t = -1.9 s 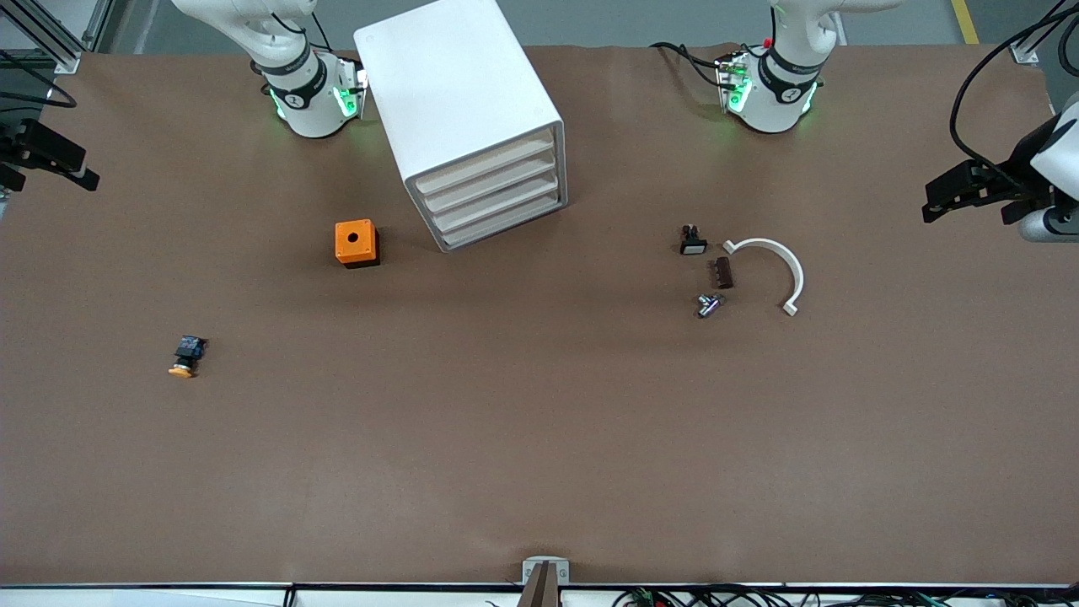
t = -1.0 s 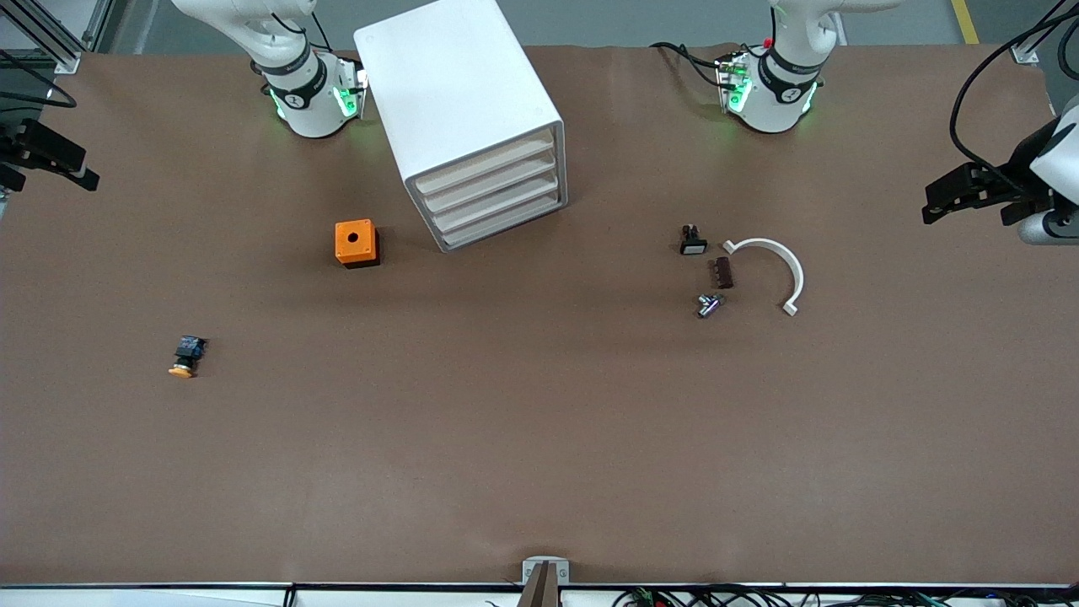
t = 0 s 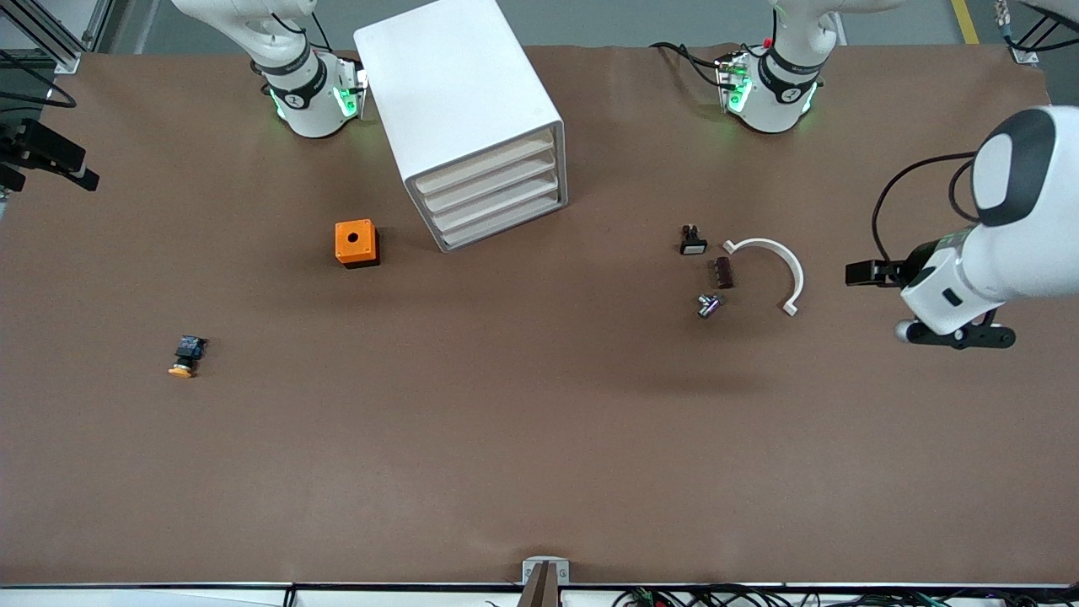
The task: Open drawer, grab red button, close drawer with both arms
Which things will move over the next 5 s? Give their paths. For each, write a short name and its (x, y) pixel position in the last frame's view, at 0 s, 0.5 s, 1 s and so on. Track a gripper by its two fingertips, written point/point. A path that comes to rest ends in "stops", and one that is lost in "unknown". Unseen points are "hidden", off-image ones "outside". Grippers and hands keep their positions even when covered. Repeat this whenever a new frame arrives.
robot's left gripper: (850, 281)/(909, 283) (818, 309)/(871, 310) (757, 317)/(808, 306) (702, 319)/(744, 289) (639, 323)/(661, 278) (598, 301)/(608, 252) (571, 260)/(577, 218) (558, 234)/(560, 198) (548, 211)/(548, 190) (539, 198)/(540, 179) (533, 179)/(533, 160)
robot's right gripper: (25, 185)/(94, 185) (23, 184)/(93, 184) (22, 184)/(92, 184) (44, 198)/(110, 198) (84, 242)/(143, 243) (58, 249)/(124, 252) (69, 250)/(131, 254) (69, 246)/(130, 252) (77, 247)/(139, 251) (76, 252)/(140, 255) (98, 249)/(160, 259)

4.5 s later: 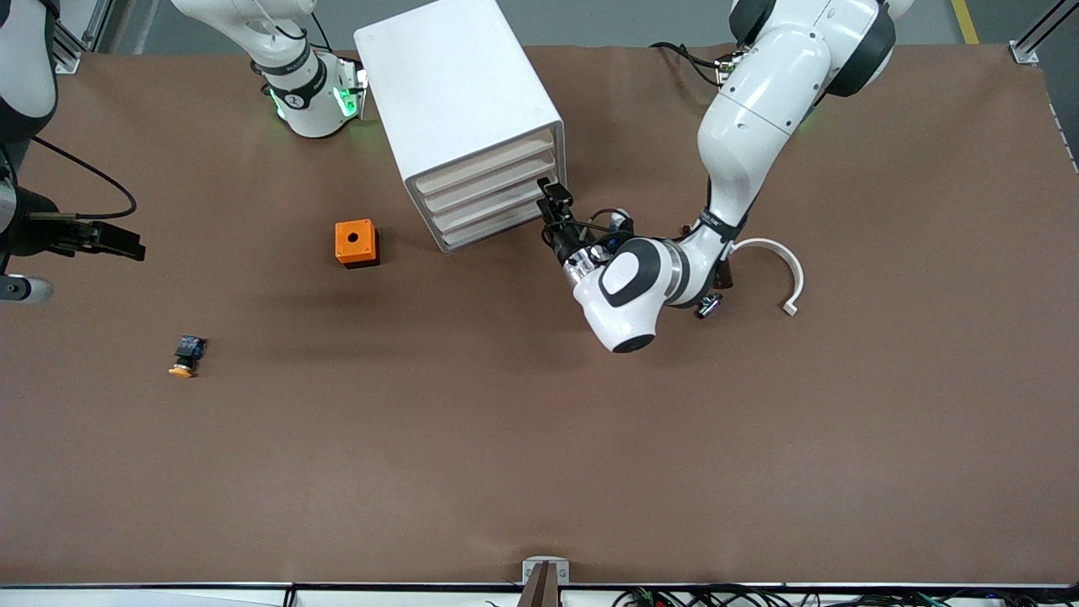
white drawer: (470, 128) (470, 128) (470, 128) (470, 128) (472, 131) (486, 166) (493, 185) (500, 203) (506, 216) stops
red push button: hidden hidden hidden hidden hidden (499, 177) (504, 192) (512, 210) (518, 223) stops
robot's left gripper: (540, 199)/(540, 180) (533, 180)/(534, 161) (530, 168)/(530, 153) (529, 162)/(530, 157) (531, 164)/(531, 160) (541, 190)/(541, 184) (545, 208)/(545, 201) (555, 236)/(555, 229) (560, 248)/(560, 240) (561, 273)/(568, 237) (577, 286)/(601, 245)
robot's right gripper: (76, 250)/(140, 254) (96, 252)/(159, 261) (153, 197)/(210, 226) (158, 177)/(207, 216) (150, 161)/(190, 206) (165, 158)/(200, 204) (261, 164)/(299, 212) (311, 167)/(347, 216) (345, 185)/(380, 235) (392, 198)/(424, 248) (422, 182)/(454, 232)

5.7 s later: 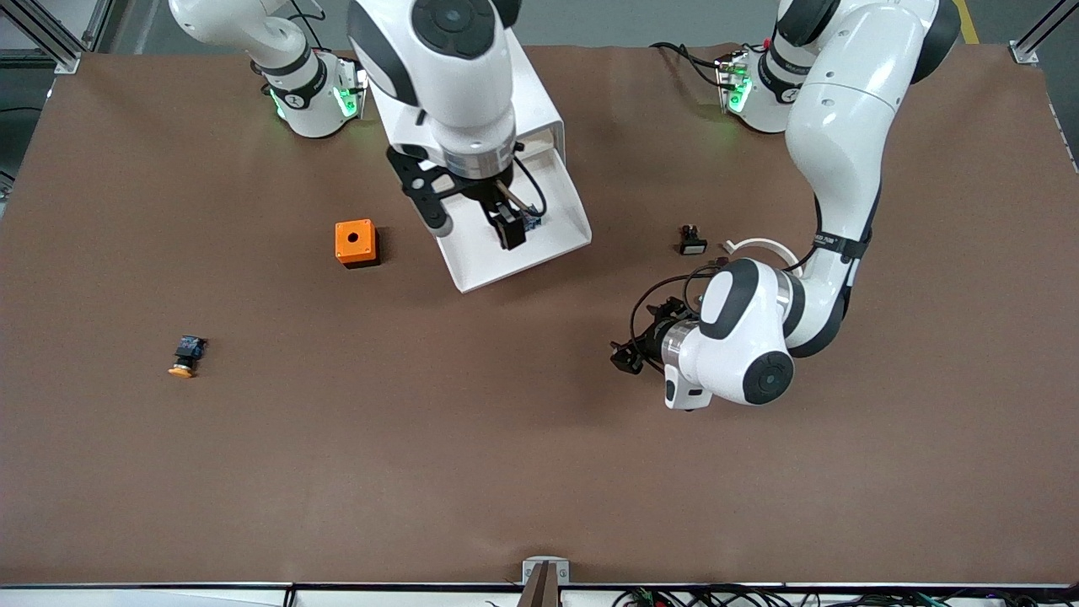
robot's left gripper: (614, 343)/(647, 310) (607, 357)/(645, 327) (613, 378)/(652, 347) (635, 393)/(671, 360) (635, 392)/(672, 360) (637, 392)/(675, 360) (638, 390)/(677, 358) (641, 389)/(681, 358) stops
robot's right gripper: (475, 195)/(505, 242) (501, 210)/(530, 251) (504, 199)/(534, 238) (513, 191)/(542, 229) (511, 186)/(539, 224) (513, 190)/(541, 228) (513, 195)/(540, 233) (511, 198)/(539, 235) (515, 203)/(537, 234) (526, 206)/(538, 224) (527, 214)/(539, 233)

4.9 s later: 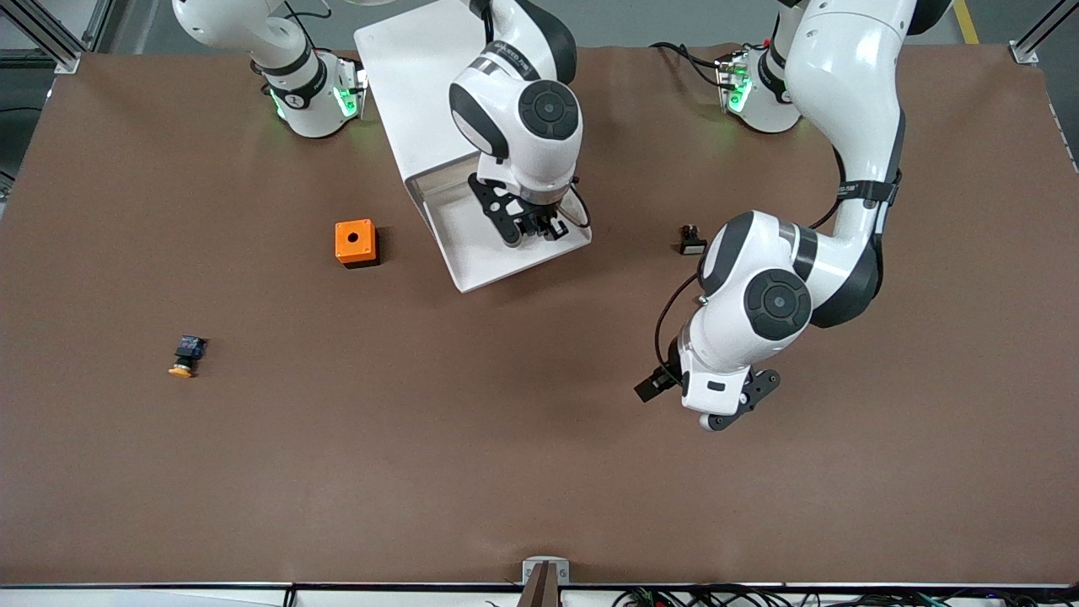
white drawer: (506, 216) (506, 216) (506, 216) (506, 216) (506, 216) (506, 216) (506, 216) (500, 201) (492, 182) (483, 160) (470, 128)
red push button: (533, 224) (514, 240) (452, 267) (418, 292) (380, 306) (340, 317) (295, 329) (273, 340) (260, 350) (250, 358) (249, 359)
robot's left gripper: (646, 390)/(686, 360) (632, 381)/(673, 353) (594, 355)/(637, 330) (571, 336)/(615, 315) (553, 322)/(598, 304) (534, 305)/(579, 290) (518, 288)/(563, 276) (496, 266)/(542, 255) (475, 239)/(520, 231) (461, 219)/(506, 211) (451, 203)/(496, 196)
robot's right gripper: (530, 212)/(542, 230) (514, 228)/(526, 248) (462, 243)/(478, 261) (419, 271)/(440, 284) (376, 279)/(398, 288) (339, 297)/(361, 304) (292, 313)/(313, 318) (252, 329)/(273, 333) (258, 340)/(277, 344) (244, 348)/(263, 351) (245, 349)/(264, 352)

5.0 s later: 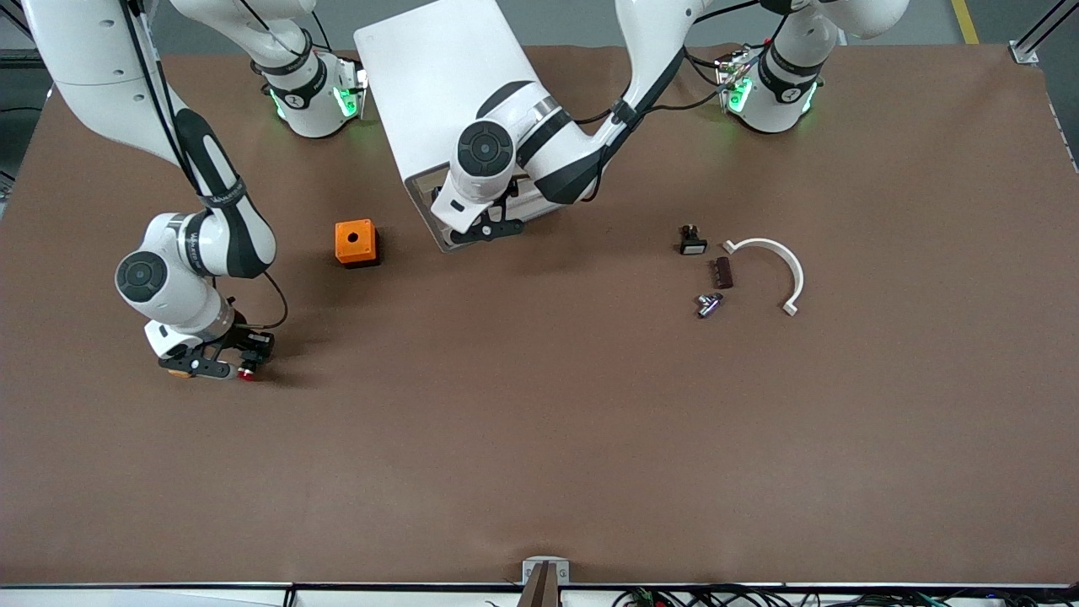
robot's left gripper: (451, 203)/(496, 196) (455, 214)/(500, 206) (490, 272)/(536, 255) (546, 297)/(592, 276) (594, 319)/(637, 292) (620, 320)/(666, 296) (721, 292)/(775, 284) (837, 237)/(896, 238) (841, 217)/(900, 218) (871, 202)/(931, 206) (907, 237)/(975, 239)
robot's right gripper: (245, 349)/(264, 352) (235, 348)/(254, 351) (233, 347)/(252, 350) (224, 347)/(256, 350) (209, 342)/(253, 348) (180, 325)/(228, 331) (136, 289)/(190, 296) (96, 245)/(157, 252) (71, 221)/(139, 227) (34, 186)/(107, 196) (40, 184)/(112, 193)

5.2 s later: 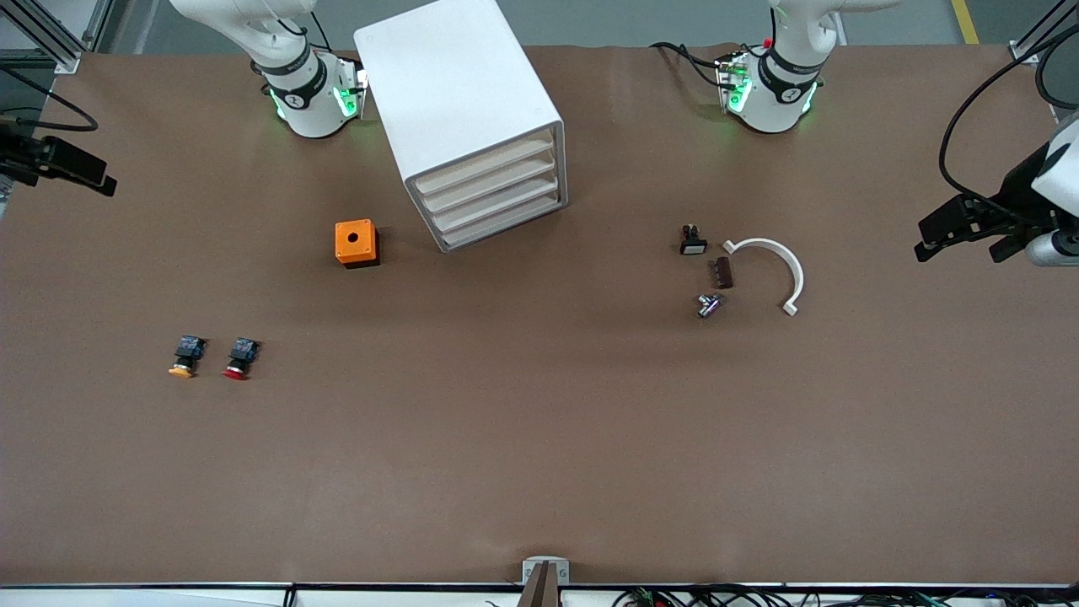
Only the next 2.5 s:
robot's right gripper: (40, 180)/(112, 189) (20, 145)/(94, 152) (7, 126)/(83, 129) (15, 129)/(90, 132) (13, 136)/(87, 139) outside/(76, 152)

